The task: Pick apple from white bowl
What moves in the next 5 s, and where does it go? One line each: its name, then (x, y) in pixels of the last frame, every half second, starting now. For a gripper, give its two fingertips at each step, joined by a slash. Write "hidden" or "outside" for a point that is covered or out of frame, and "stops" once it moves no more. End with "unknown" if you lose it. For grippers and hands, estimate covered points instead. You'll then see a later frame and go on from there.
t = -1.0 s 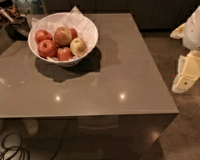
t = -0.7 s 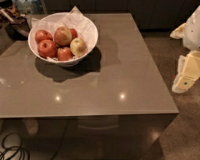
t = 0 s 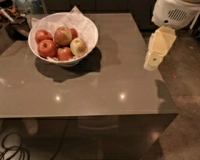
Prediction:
robot gripper with yellow fingers: (150, 68)/(154, 22) (144, 65)/(149, 19) (127, 60)/(134, 15) (110, 53)/(117, 11) (101, 50)/(109, 9) (92, 47)/(100, 8) (86, 45)/(94, 7) (80, 44)/(88, 8) (75, 46)/(83, 10) (75, 49)/(83, 15) (75, 50)/(82, 17)

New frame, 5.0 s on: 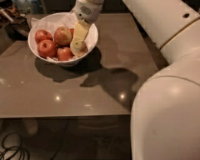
yellow apple: (78, 47) (78, 47) (78, 47) (78, 47) (78, 47) (78, 47) (78, 47) (78, 47) (78, 48) (77, 45) (77, 39)
robot gripper with yellow fingers: (75, 50)/(82, 17) (75, 51)/(82, 18) (74, 52)/(81, 20) (73, 53)/(80, 22) (73, 54)/(80, 24) (73, 55)/(80, 27) (73, 57)/(79, 29) (74, 56)/(80, 34) (75, 55)/(80, 38) (74, 53)/(79, 36) (74, 46)/(79, 30)

